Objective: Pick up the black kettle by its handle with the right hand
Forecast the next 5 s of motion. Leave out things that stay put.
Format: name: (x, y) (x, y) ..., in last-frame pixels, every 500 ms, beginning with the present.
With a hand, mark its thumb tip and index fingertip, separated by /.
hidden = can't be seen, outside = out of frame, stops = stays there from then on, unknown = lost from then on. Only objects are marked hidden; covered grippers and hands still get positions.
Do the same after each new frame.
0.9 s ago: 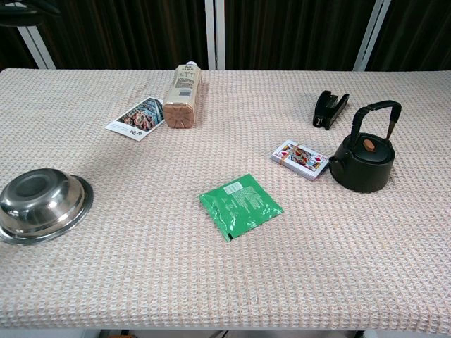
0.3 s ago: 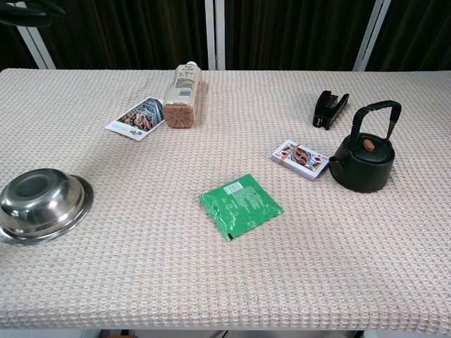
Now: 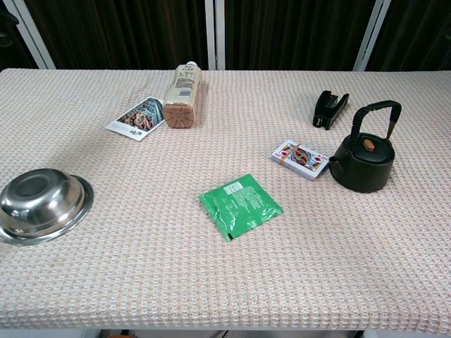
black kettle: (365, 152) (365, 152) (365, 152) (365, 152) (365, 152) (365, 152) (366, 153) (366, 153) (368, 134) (372, 113) (375, 102)
right robot hand: outside (395, 104)/(371, 80) (382, 119)/(372, 98) (369, 134)/(370, 116) (365, 144)/(370, 127) (369, 152)/(381, 133) (373, 158)/(392, 135) (374, 161)/(394, 133) (363, 139)/(390, 106) (360, 114)/(395, 80) (362, 95)/(400, 67)

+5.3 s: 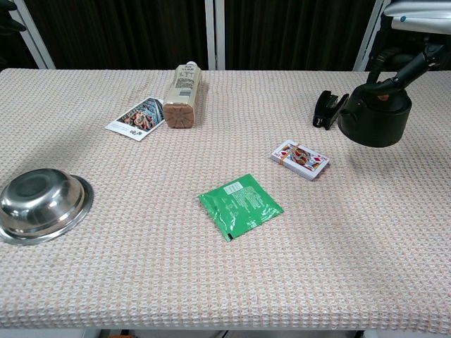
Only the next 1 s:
black kettle: (376, 104) (383, 96) (381, 87)
right robot hand: (365, 89)/(400, 68) (372, 84)/(401, 66) (387, 80)/(391, 62)

